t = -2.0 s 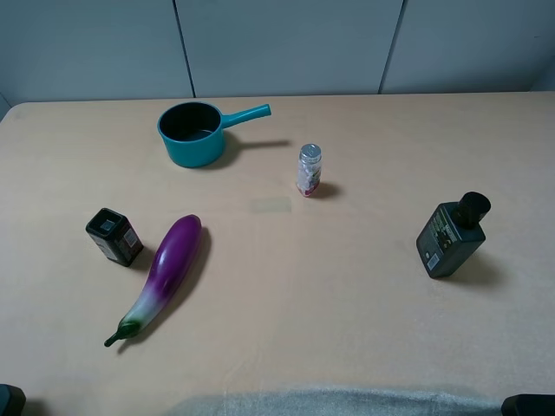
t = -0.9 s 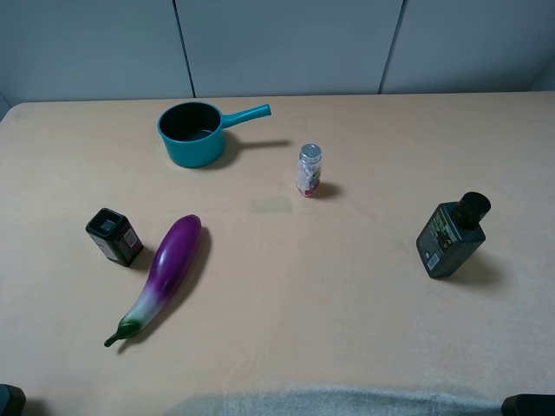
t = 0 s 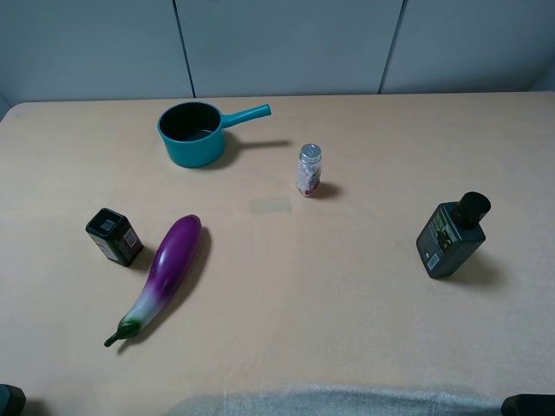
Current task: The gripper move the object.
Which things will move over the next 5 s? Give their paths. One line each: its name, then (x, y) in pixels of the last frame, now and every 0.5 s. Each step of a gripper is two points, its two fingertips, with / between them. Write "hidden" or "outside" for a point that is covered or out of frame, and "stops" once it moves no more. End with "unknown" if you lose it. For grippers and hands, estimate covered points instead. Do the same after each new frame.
large dark bottle with black cap: (452, 236) (452, 236) (452, 236) (452, 236) (452, 236) (452, 236) (452, 236) (452, 236) (454, 236) (455, 235) (461, 224)
black robot gripper: outside outside (495, 188)/(553, 189) (467, 192)/(544, 191) (448, 205)/(519, 204) (435, 220)/(504, 216) (422, 235)/(488, 228) (428, 240)/(475, 232) (437, 239)/(468, 230) (441, 236)/(467, 228) (445, 226)/(473, 217)

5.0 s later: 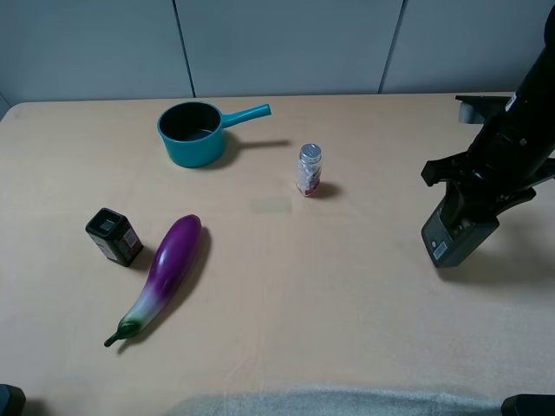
large dark bottle with black cap: (461, 224) (475, 190) (476, 148) (476, 112) (464, 92) (422, 79) (382, 76) (342, 73) (316, 84) (305, 100) (300, 111)
black robot gripper: (446, 225)/(473, 217) (457, 191)/(488, 183) (459, 150)/(489, 143) (460, 112)/(489, 106) (448, 92)/(476, 86) (408, 79)/(434, 75) (369, 77)/(394, 72) (331, 75)/(354, 70) (305, 87)/(327, 82) (295, 104)/(315, 99) (290, 115)/(311, 109)

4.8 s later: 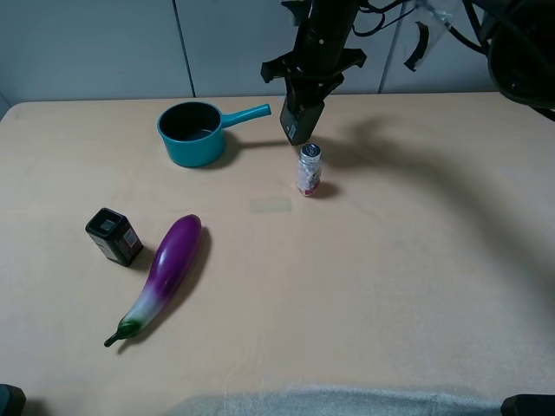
large dark bottle with black cap: (303, 108) (298, 114) (294, 119) (291, 118) (286, 117) stops
black robot gripper: (292, 113)/(313, 107) (288, 118)/(308, 112) (283, 123)/(304, 117) (279, 122)/(306, 116) (272, 121)/(311, 114) (273, 116)/(318, 108) (276, 91)/(328, 82) (278, 55)/(337, 44) (294, 36)/(359, 22) (326, 34)/(396, 14) (384, 35)/(462, 10)

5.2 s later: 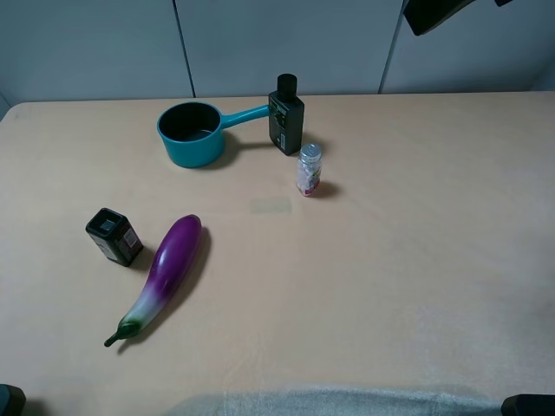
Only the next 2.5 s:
black robot gripper: (416, 33)/(500, 5) (474, 94)/(553, 66) outside outside outside outside

